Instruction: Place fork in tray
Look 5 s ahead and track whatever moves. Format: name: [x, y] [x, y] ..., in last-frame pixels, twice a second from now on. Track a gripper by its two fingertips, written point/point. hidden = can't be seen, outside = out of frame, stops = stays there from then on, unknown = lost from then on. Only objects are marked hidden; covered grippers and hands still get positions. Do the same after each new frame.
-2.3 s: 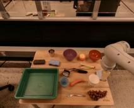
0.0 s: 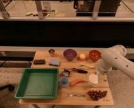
robot's right gripper: [99, 81]/[94, 66] [97, 85]/[92, 69] [95, 88]/[89, 72] [94, 91]/[87, 75] [93, 96]/[87, 80] [90, 99]/[83, 82] [89, 99]/[81, 83] [84, 103]/[76, 87] [82, 101]/[75, 85] [80, 101]/[73, 86] [78, 103]/[72, 87]

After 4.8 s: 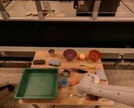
silver metal fork: [76, 96] [76, 96] [76, 96] [76, 96] [76, 96] [76, 96] [76, 96] [76, 95] [77, 95] [76, 94] [75, 93]
robot's right gripper: [79, 103]/[72, 87] [78, 103]/[72, 87] [78, 103]/[72, 87] [78, 101]/[73, 88] [78, 100]/[73, 88] [78, 99]/[74, 89] [77, 99]/[73, 89] [76, 97]/[73, 91] [76, 97]/[74, 92] [76, 94]/[75, 94] [76, 92]/[76, 91]

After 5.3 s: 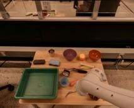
silver metal fork: [75, 92] [64, 94] [48, 96] [40, 93] [39, 88] [37, 85] [39, 83] [40, 81] [40, 81] [42, 84] [43, 86]
robot's right gripper: [76, 91]/[76, 90] [65, 93]/[65, 92] [49, 95]/[49, 94] [40, 92]/[39, 91] [38, 86]/[37, 86] [38, 84]/[38, 84] [39, 82]/[38, 82] [40, 81]/[40, 80] [41, 81]/[40, 79] [43, 85]/[38, 76] [44, 87]/[37, 74]

